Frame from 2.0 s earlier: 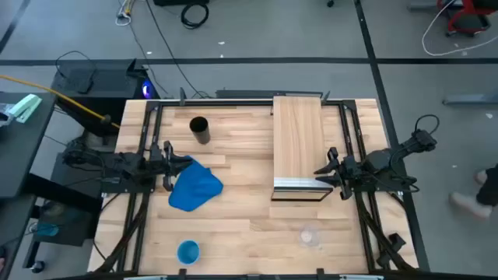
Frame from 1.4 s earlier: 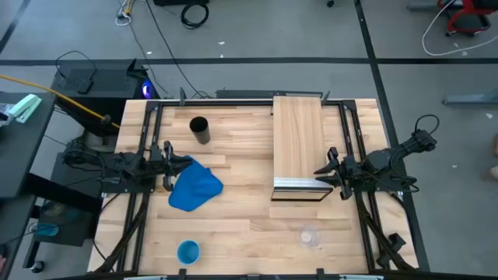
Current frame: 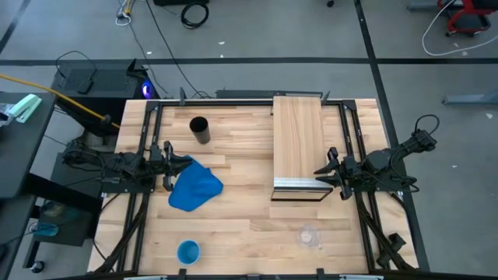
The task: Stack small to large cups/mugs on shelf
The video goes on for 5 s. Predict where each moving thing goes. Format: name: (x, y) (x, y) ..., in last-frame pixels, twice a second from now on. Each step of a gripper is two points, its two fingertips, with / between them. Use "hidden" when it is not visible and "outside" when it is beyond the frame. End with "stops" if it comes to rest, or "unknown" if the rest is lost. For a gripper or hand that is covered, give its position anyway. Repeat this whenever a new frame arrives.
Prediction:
robot's left gripper: (192, 159)/(192, 161) (192, 159)/(192, 161) (192, 159)/(192, 161) (192, 159)/(192, 161) (192, 159)/(192, 161) (189, 155)/(189, 158) (178, 146)/(177, 148) (152, 131)/(151, 132) (113, 110)/(112, 112) (120, 82)/(120, 83) (139, 87)/(141, 89)
robot's right gripper: (315, 178)/(314, 173) (315, 178)/(314, 173) (315, 178)/(314, 173) (315, 178)/(314, 173) (315, 178)/(314, 173) (320, 173)/(318, 168) (363, 138)/(359, 134) (374, 131)/(369, 127) (378, 128)/(373, 124) stops

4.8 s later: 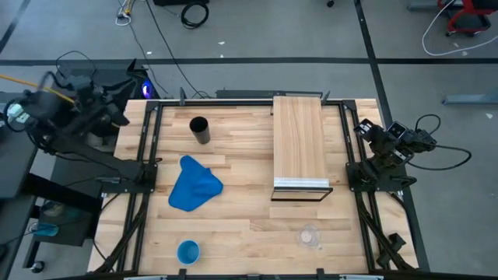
black cup: (200, 130) (200, 130) (200, 130) (200, 130) (200, 130) (200, 130) (200, 130) (202, 130) (203, 131) (216, 114) (241, 149)
robot's left gripper: (133, 79)/(136, 81) (156, 103)/(157, 105) (166, 108)/(166, 110) (197, 95)/(198, 96) (190, 110)/(194, 111) (190, 113)/(195, 115) (193, 118)/(198, 120) (195, 120)/(199, 122) (197, 121)/(197, 121) (203, 107)/(203, 107) (228, 127)/(228, 127)
robot's right gripper: (378, 128)/(372, 125) (372, 131)/(366, 127) (372, 114)/(369, 109) (366, 111)/(363, 106) (354, 116)/(353, 112) stops

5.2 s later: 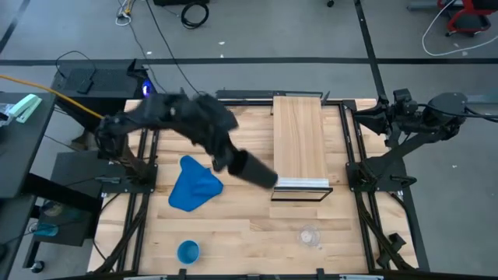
black cup: (252, 169) (263, 215) (264, 218) (262, 217) (261, 217) (263, 218) (268, 219) stops
robot's left gripper: (242, 155)/(242, 155) (258, 200)/(258, 200) (260, 204)/(260, 204) (258, 203)/(258, 203) (258, 205)/(258, 205) (260, 207)/(260, 208) (268, 211)/(268, 213) (270, 210)/(272, 215) (270, 204)/(273, 212) (263, 201)/(266, 209) (240, 211)/(243, 220)
robot's right gripper: (352, 118)/(352, 114) (352, 118)/(352, 114) (348, 123)/(348, 119) (341, 128)/(342, 124) (342, 128)/(342, 124) (342, 128)/(342, 124) (342, 128)/(342, 124) (342, 130)/(342, 125) (342, 132)/(342, 127) (342, 132)/(342, 128) (342, 135)/(342, 131)

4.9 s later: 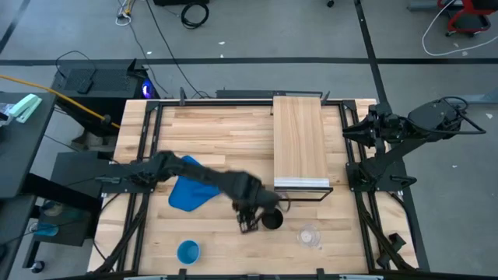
blue cup: (188, 252) (188, 252) (188, 252) (188, 252) (188, 252) (188, 252) (188, 252) (188, 252) (188, 252) (199, 253) (227, 239)
robot's left gripper: (243, 207)/(246, 216) (255, 211)/(258, 219) (267, 217)/(270, 222) (246, 211)/(249, 215) (211, 201)/(214, 205) (179, 225)/(183, 228) (181, 236)/(187, 239) (183, 239)/(189, 243) (185, 240)/(190, 244) (190, 245)/(190, 245) (220, 235)/(220, 235)

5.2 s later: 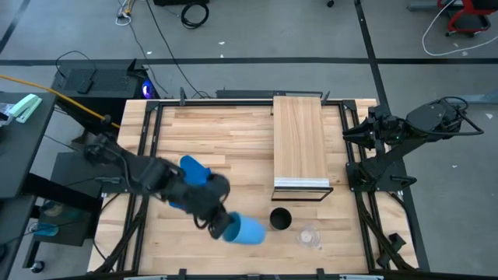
blue cup: (244, 229) (266, 233) (270, 238) (270, 243) (268, 245) (267, 247) (267, 247) (269, 250) (275, 250) stops
robot's left gripper: (234, 219)/(234, 219) (264, 216)/(264, 216) (264, 233)/(264, 233) (266, 232)/(266, 233) (264, 236)/(264, 236) (264, 236)/(264, 236) (263, 238)/(263, 238) (268, 240)/(269, 242) (270, 240)/(272, 245) (272, 240)/(275, 248) (269, 236)/(273, 245)
robot's right gripper: (342, 138)/(342, 134) (342, 138)/(342, 134) (342, 138)/(342, 134) (342, 139)/(341, 135) (335, 140)/(336, 136) (334, 142)/(335, 137) stops

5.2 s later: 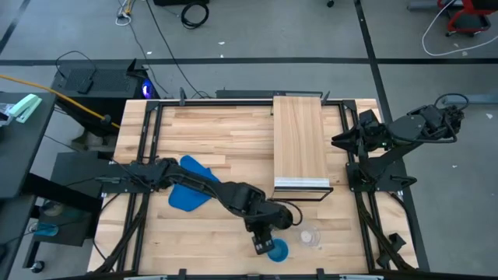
robot's left gripper: (262, 232)/(266, 241) (239, 181)/(242, 191) (216, 106)/(223, 114) (178, 65)/(186, 68) (200, 63)/(205, 65) (229, 73)/(234, 75) (235, 65)/(239, 69) (146, 55)/(152, 58) (137, 62)/(141, 64) (182, 97)/(184, 101) (199, 124)/(201, 125)
robot's right gripper: (331, 144)/(332, 140) (332, 149)/(332, 145) (335, 153)/(335, 149) (340, 155)/(340, 151) (341, 155)/(341, 152) (340, 152)/(340, 148) (340, 152)/(340, 148) (340, 152)/(340, 148) (339, 151)/(340, 148) (340, 154)/(340, 150) (340, 160)/(340, 157)

